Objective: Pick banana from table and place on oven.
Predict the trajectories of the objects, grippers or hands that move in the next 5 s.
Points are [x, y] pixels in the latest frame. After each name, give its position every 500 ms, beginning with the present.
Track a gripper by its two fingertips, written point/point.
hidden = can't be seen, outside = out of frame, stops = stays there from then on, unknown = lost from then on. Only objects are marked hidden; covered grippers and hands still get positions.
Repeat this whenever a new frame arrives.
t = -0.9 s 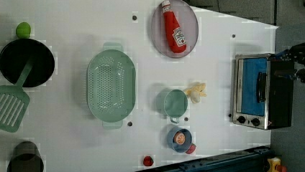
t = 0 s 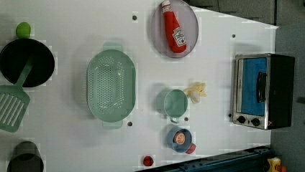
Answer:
peeled toy banana: [196, 92] [196, 92] [196, 92] [196, 92] [196, 93] [195, 92] [210, 90] [251, 88] [271, 91] [285, 95] [297, 101]
black two-finger gripper: [296, 99]/[304, 115] [238, 95]/[250, 111] [207, 86]/[219, 101] [197, 83]/[208, 97] [192, 87]/[202, 99] [192, 89]/[198, 96] [209, 87]/[214, 93] [253, 83]/[258, 89] [271, 86]/[277, 92] [284, 91]/[289, 96] [295, 98]/[301, 102]

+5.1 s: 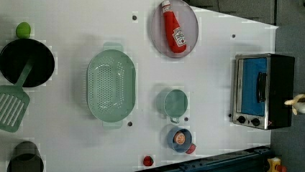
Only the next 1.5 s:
peeled toy banana: [299, 104] [287, 95] [284, 93] [285, 93]
black two-finger gripper: [298, 100]/[303, 105] [295, 88]/[304, 102] [292, 85]/[302, 101] outside

